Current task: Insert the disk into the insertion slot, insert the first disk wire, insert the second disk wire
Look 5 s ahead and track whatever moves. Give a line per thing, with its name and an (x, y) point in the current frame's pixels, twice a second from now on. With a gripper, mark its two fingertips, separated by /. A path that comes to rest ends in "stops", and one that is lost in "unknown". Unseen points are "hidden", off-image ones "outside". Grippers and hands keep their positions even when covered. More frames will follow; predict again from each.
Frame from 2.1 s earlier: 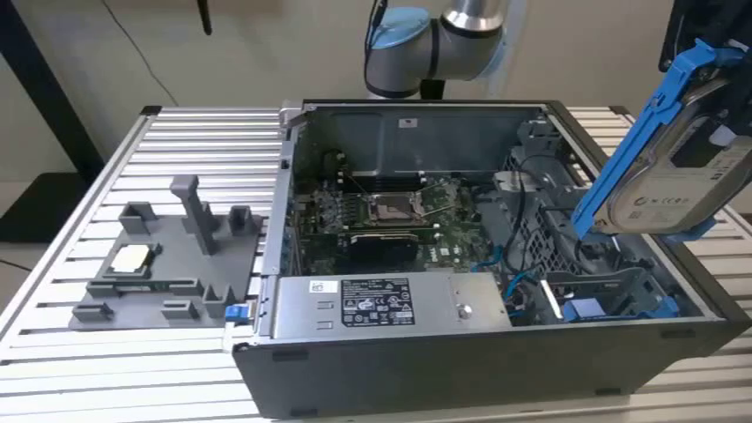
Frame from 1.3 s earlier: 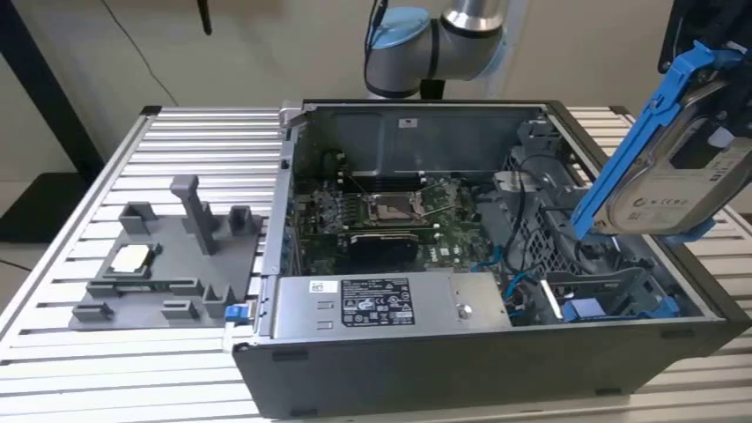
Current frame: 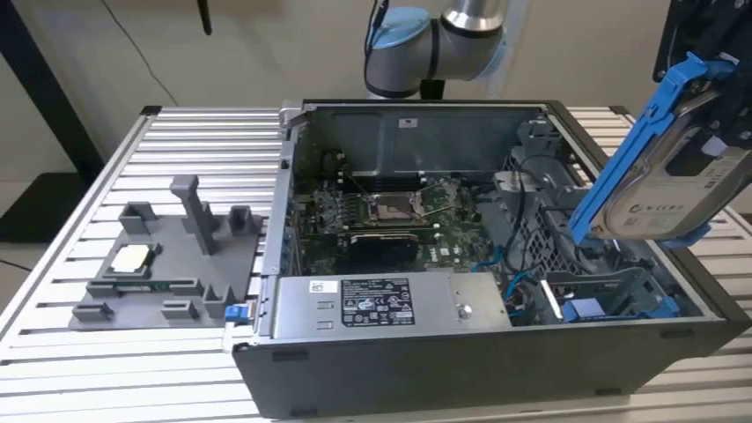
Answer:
hard disk in blue caddy: (686, 163) (685, 166) (683, 167) (682, 169) (681, 171) (679, 172) (678, 175) (677, 178) (675, 181) (674, 183) (672, 186)
gripper: (658, 152)/(678, 171) (657, 154)/(677, 173) (656, 156)/(676, 175) (655, 158)/(675, 177) (654, 159)/(673, 178) (653, 161)/(672, 180) (652, 162)/(671, 181) (650, 165)/(669, 184) (649, 168)/(668, 187) (647, 170)/(666, 190) (646, 173)/(664, 192)

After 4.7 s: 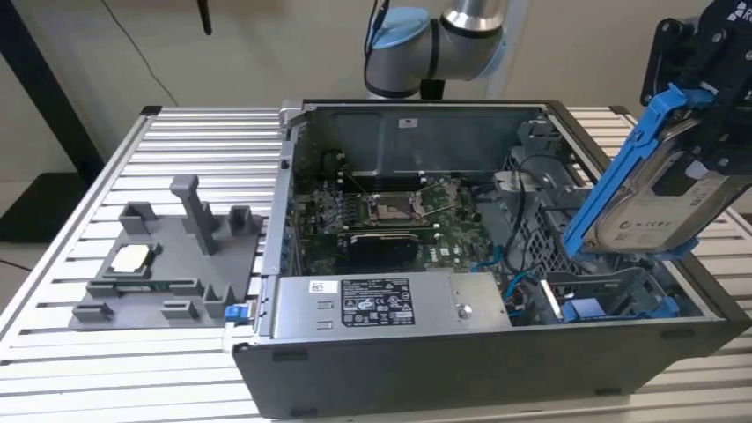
hard disk in blue caddy: (673, 184) (672, 187) (671, 190) (670, 191) (669, 193) (668, 194) (666, 198) (663, 202) (660, 206) stops
gripper: (647, 171)/(665, 190) (646, 174)/(664, 193) (645, 177)/(663, 196) (644, 178)/(662, 198) (643, 180)/(661, 199) (643, 181)/(661, 200) (641, 183)/(659, 203) (638, 189)/(655, 208) (636, 193)/(653, 212) (634, 196)/(651, 215) (633, 198)/(650, 217)

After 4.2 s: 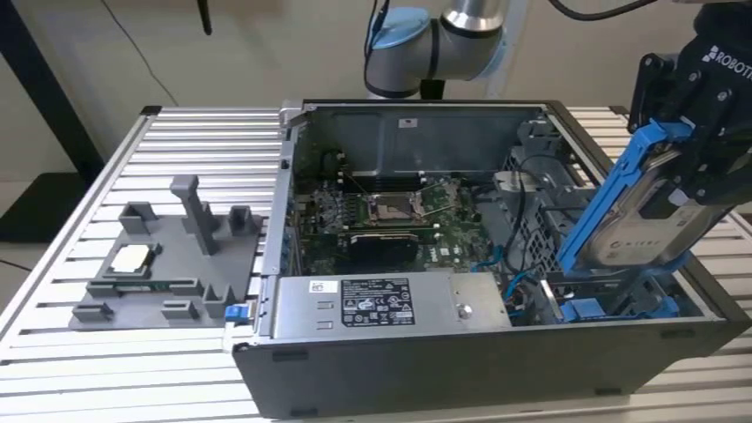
hard disk in blue caddy: (659, 208) (658, 209) (657, 211) (656, 212) (655, 214) (654, 215) (653, 216) (650, 221) (646, 228) (643, 232) (640, 237)
gripper: (635, 194)/(652, 214) (634, 197)/(651, 216) (633, 199)/(650, 218) (633, 199)/(649, 218) (632, 200)/(648, 220) (631, 201)/(648, 221) (631, 202)/(647, 221) (629, 207)/(645, 227) (625, 214)/(641, 233) (624, 219)/(640, 238) (622, 223)/(637, 243)

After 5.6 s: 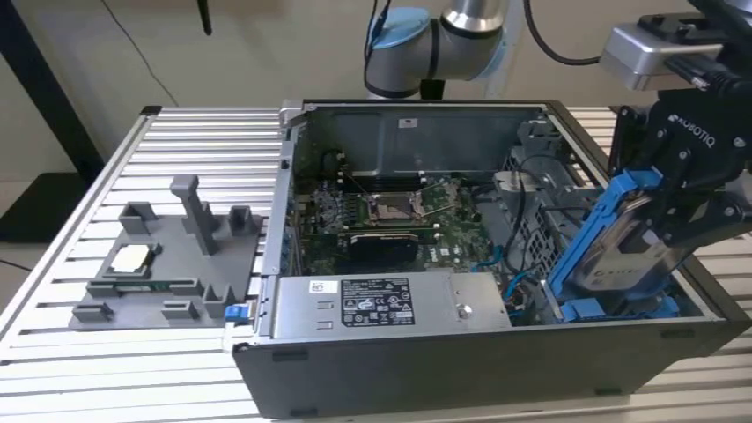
hard disk in blue caddy: (636, 243) (631, 248) (628, 252) (626, 255) (625, 258) stops
gripper: (617, 229)/(631, 248) (612, 235)/(625, 254) (608, 241)/(621, 261) (607, 242)/(620, 261) (607, 242)/(620, 261) (607, 242)/(620, 261) (604, 236)/(625, 266) (603, 233)/(627, 269) (603, 233)/(627, 268) (606, 239)/(622, 263) (607, 241)/(620, 260)

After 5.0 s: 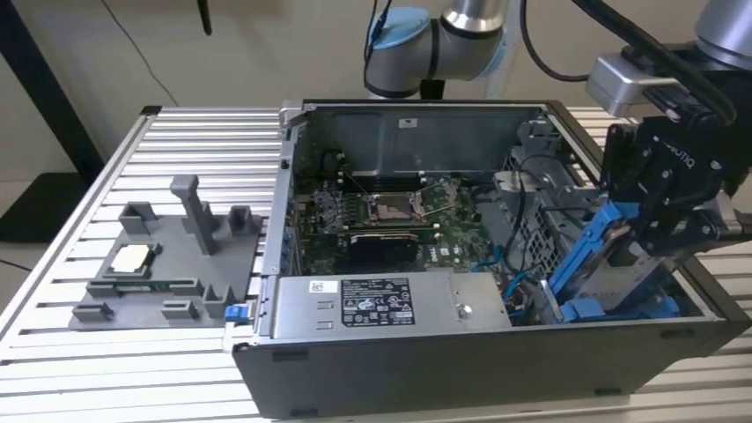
hard disk in blue caddy: (622, 263) (621, 262) (607, 281) (585, 314) stops
gripper: (607, 241)/(620, 260) (606, 240)/(618, 259) (605, 238)/(619, 260) (604, 236)/(621, 262) (607, 229)/(625, 255) (603, 223)/(620, 248) (598, 216)/(615, 240) (597, 212)/(613, 237) (601, 209)/(617, 234) (604, 207)/(620, 231) (606, 204)/(621, 228)

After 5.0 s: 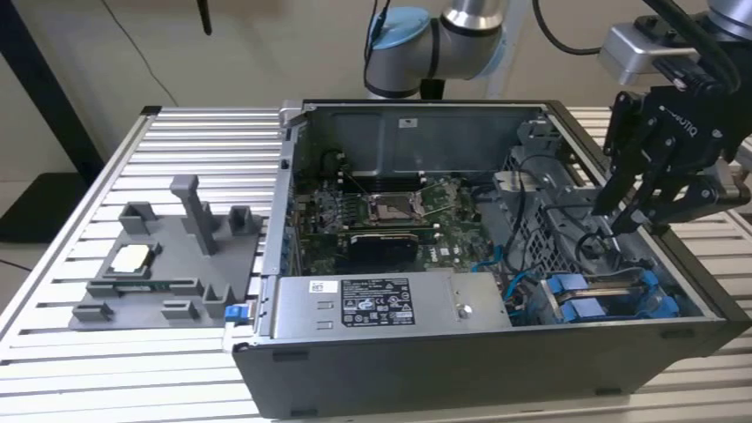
gripper: (606, 204)/(621, 228) (606, 202)/(621, 226) (602, 196)/(617, 220) (601, 195)/(615, 219) (593, 195)/(607, 219) (591, 197)/(605, 221) (594, 199)/(608, 223) (595, 199)/(608, 223) (597, 206)/(604, 217) stops

